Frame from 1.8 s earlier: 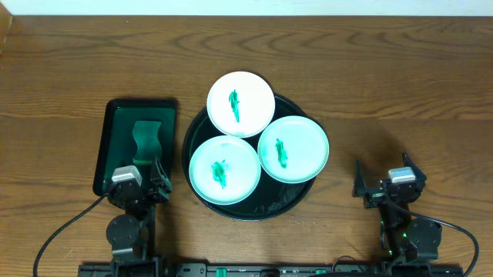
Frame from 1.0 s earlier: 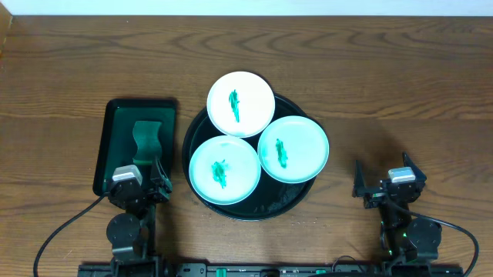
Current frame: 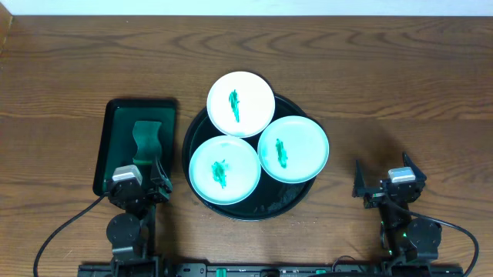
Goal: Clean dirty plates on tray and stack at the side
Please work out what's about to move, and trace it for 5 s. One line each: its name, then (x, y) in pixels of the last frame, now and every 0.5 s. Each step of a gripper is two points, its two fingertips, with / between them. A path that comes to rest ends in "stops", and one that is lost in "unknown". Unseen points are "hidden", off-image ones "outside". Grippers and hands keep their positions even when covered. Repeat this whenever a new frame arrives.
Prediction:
robot's left gripper: (125, 161)/(154, 156) (125, 161)/(154, 156) (125, 161)/(154, 156) (126, 163)/(155, 156) (112, 141)/(143, 133) (115, 131)/(146, 123) (116, 134)/(147, 126) (115, 148)/(143, 135) stops
robot's right gripper: (357, 159)/(401, 153) (357, 159)/(401, 153) (357, 159)/(401, 153) (353, 159)/(397, 150) (346, 133)/(389, 113) (302, 122)/(329, 104) (273, 129)/(296, 115) (252, 144)/(263, 136) (247, 153)/(254, 146) (248, 152)/(254, 147) (251, 150)/(251, 150)

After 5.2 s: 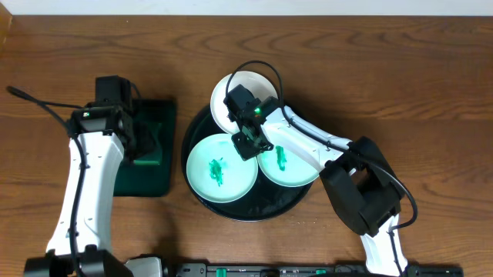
green sponge: (147, 143) (147, 143) (147, 144) (159, 150) (187, 158) (209, 173) (218, 174) (221, 174) (220, 173) (219, 173) (205, 175)
mint green plate: (222, 168) (220, 167) (220, 167) (220, 166) (218, 167) (217, 170) (215, 172) stops
mint green plate: (291, 152) (290, 154) (290, 155) (289, 155) (288, 157) (286, 157) stops
robot's left gripper: (116, 157)/(143, 145) (135, 144)/(156, 140) (149, 142)/(151, 142) (142, 135)/(144, 134) (197, 155)/(199, 154) (208, 168)/(210, 167) (205, 172)/(206, 172) (199, 175)/(201, 174) (203, 168)/(205, 167) (213, 167)/(215, 166) (225, 170)/(226, 169)

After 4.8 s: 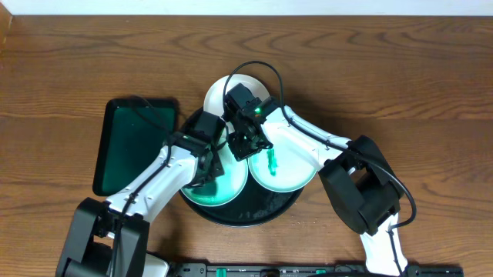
green sponge: (206, 178) (205, 171) (215, 164) (208, 163) (193, 159) (149, 147) stops
mint green plate: (213, 172) (213, 172) (213, 172) (213, 172) (214, 169) (221, 156) (228, 139) (280, 109) (340, 130) (352, 139) (352, 141)
robot's left gripper: (201, 174)/(203, 174) (199, 166)/(201, 166) (209, 159)/(211, 158) (225, 159)/(227, 158) (188, 146)/(189, 145) (141, 140)/(142, 139) stops
robot's right gripper: (240, 152)/(240, 152) (240, 152)/(240, 152) (240, 152)/(240, 152) (240, 152)/(240, 152) (240, 152)/(240, 152) (249, 138)/(249, 138) (240, 132)/(240, 132) (280, 107)/(280, 107) (388, 140)/(388, 140) (336, 123)/(348, 123) (309, 137)/(314, 136)

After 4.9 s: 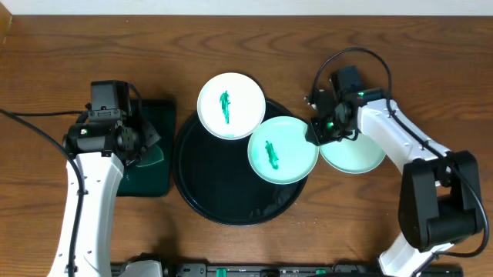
green sponge: (149, 147) (149, 147) (171, 152) (197, 163) (221, 176) (225, 178) (224, 178) (230, 180) (233, 175) (231, 177) (204, 161)
mint green plate: (283, 150) (249, 169) (239, 173) (236, 174) (235, 175) (233, 175) (231, 174) (233, 175) (232, 172) stops
robot's left gripper: (140, 141)/(141, 140) (140, 141)/(141, 140) (167, 144)/(169, 143) (200, 155)/(202, 155) (217, 170)/(218, 170) (220, 174)/(221, 173) (221, 173)/(223, 173) (233, 173)/(235, 173) (228, 179)/(230, 179) (216, 167)/(217, 167) (214, 166)/(216, 166)
robot's right gripper: (307, 138)/(314, 136) (284, 154)/(284, 154) (267, 157)/(275, 156) (267, 166)/(267, 166) stops

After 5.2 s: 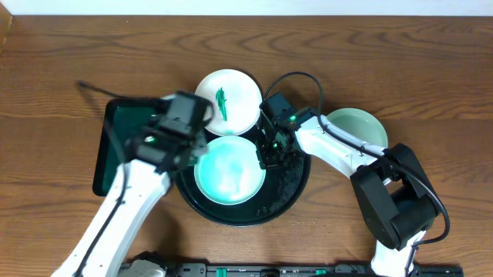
green sponge: (190, 150) (156, 155) (157, 154) (159, 151) stops
white plate: (227, 102) (227, 102) (227, 102) (227, 102) (227, 102) (227, 102) (227, 102) (228, 108) (231, 136) (233, 151) (232, 149)
mint green plate: (230, 170) (231, 170) (241, 163) (272, 129) (280, 124) (340, 117) (352, 140) stops
robot's left gripper: (183, 140)/(185, 139) (149, 148)/(151, 147) (151, 146)/(153, 145) stops
robot's right gripper: (265, 165)/(265, 165) (264, 165)/(269, 164) (275, 160)/(275, 160) (300, 121)/(300, 121) (284, 128)/(284, 128) (391, 123)/(391, 123) (367, 120)/(383, 125) (261, 108)/(275, 106) (255, 118)/(255, 118) (254, 138)/(268, 130) (258, 139)/(258, 139)

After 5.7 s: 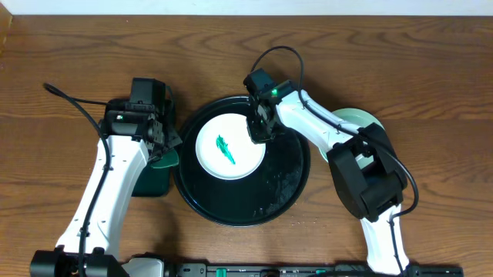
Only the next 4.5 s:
green sponge: (164, 150) (188, 149) (213, 152) (220, 156) (226, 159) (206, 153) (177, 136) (143, 142) (135, 140) (136, 136)
white plate: (230, 146) (230, 146) (230, 146) (229, 147) (228, 148) (226, 146) (226, 144) (238, 135) (256, 123) (277, 111)
robot's left gripper: (158, 143)/(160, 142) (215, 144)/(217, 144) (232, 149)/(233, 148) (238, 142)/(239, 142) (220, 158)/(222, 158) (198, 147)/(199, 147) (165, 124)/(167, 123) (125, 135)/(127, 134) (127, 134)/(129, 134) (129, 128)/(131, 127)
robot's right gripper: (260, 138)/(262, 138) (260, 137)/(260, 137) (260, 137)/(260, 137) (259, 137)/(259, 137) (257, 136)/(257, 136) (256, 137)/(256, 137) (256, 138)/(256, 138) (262, 120)/(262, 120) (255, 117)/(255, 117) (280, 116)/(280, 116)

